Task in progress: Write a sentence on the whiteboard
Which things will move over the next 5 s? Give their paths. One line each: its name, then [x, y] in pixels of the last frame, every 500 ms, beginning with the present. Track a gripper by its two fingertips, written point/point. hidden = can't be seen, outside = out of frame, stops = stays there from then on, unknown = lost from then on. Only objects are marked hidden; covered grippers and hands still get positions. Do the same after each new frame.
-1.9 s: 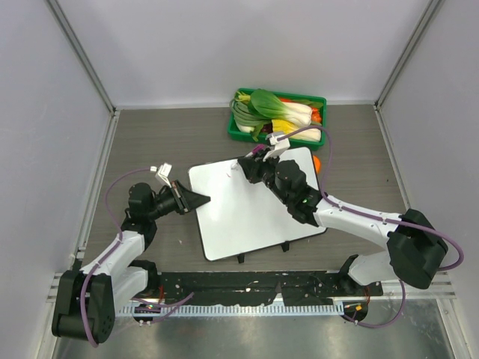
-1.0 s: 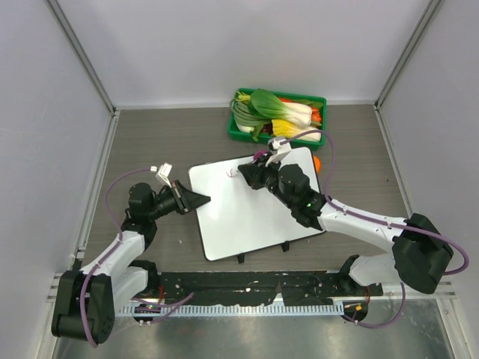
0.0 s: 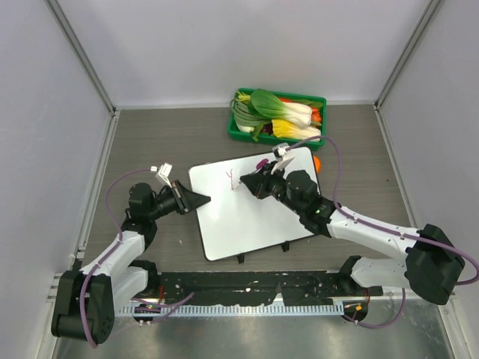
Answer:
white marker with magenta cap: [250, 174] [251, 171] [252, 168] [251, 168] [252, 171] [254, 168] [254, 167] [264, 161] [262, 163] [259, 164] [260, 168]
robot's right gripper: [242, 177]/[244, 177] [243, 168]/[246, 168] [245, 170]/[248, 169] [243, 172]/[245, 171] [246, 175]/[248, 175] [248, 171]/[251, 170] [245, 169]/[247, 169] [257, 163]/[259, 163] [255, 165]/[257, 165] [252, 167]/[254, 166] [251, 171]/[253, 171]

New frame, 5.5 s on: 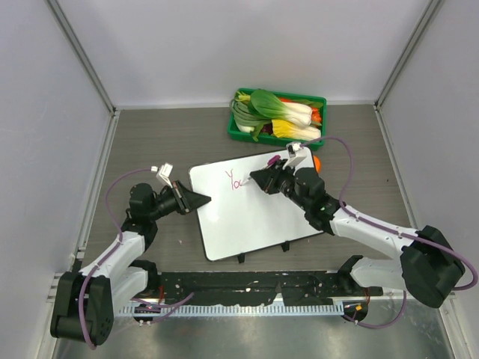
white marker with magenta cap: [260, 171] [262, 169] [262, 165] [262, 169] [263, 170] [264, 170] [265, 169] [266, 168] [270, 163] stops
robot's right gripper: [253, 173]/[255, 173] [255, 171]/[257, 171] [255, 167]/[257, 167] [255, 171]/[257, 171] [256, 174]/[259, 173] [259, 167]/[261, 167] [259, 166]/[261, 166] [259, 170]/[261, 170] [264, 163]/[266, 163] stops

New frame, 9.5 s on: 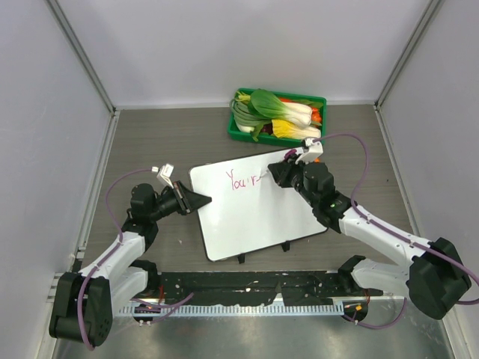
white marker with magenta cap: [278, 163] [277, 163] [277, 166] [277, 168] [281, 165] [287, 162] [293, 163] stops
robot's right gripper: [271, 165]/[274, 166] [270, 166]/[272, 166] [268, 170]/[270, 169] [270, 170]/[273, 170] [273, 168]/[275, 168] [280, 164]/[283, 164] [285, 165]/[288, 165] stops

